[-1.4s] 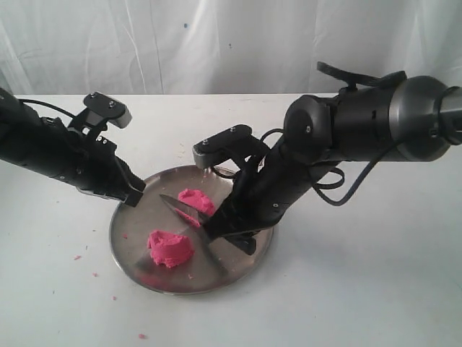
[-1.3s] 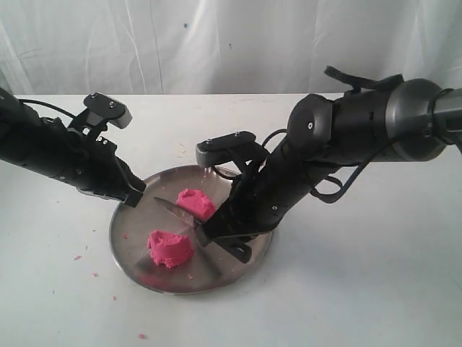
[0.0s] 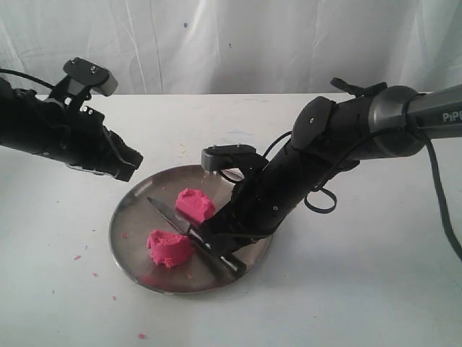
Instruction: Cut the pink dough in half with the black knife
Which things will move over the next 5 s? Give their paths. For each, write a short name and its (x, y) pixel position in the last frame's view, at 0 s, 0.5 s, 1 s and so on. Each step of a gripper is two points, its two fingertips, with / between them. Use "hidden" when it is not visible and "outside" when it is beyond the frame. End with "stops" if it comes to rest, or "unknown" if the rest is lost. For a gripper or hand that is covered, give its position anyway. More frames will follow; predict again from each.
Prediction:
robot's left gripper: (131, 159)/(141, 163) (64, 117)/(66, 119) outside outside outside outside outside outside outside outside outside
robot's right gripper: (214, 253)/(226, 248) (208, 193)/(222, 187) (287, 154)/(287, 154) (367, 159)/(367, 159) (399, 144)/(399, 144) (409, 169)/(409, 169) (452, 228)/(452, 228) (450, 276)/(450, 276) (448, 286)/(448, 286) stops

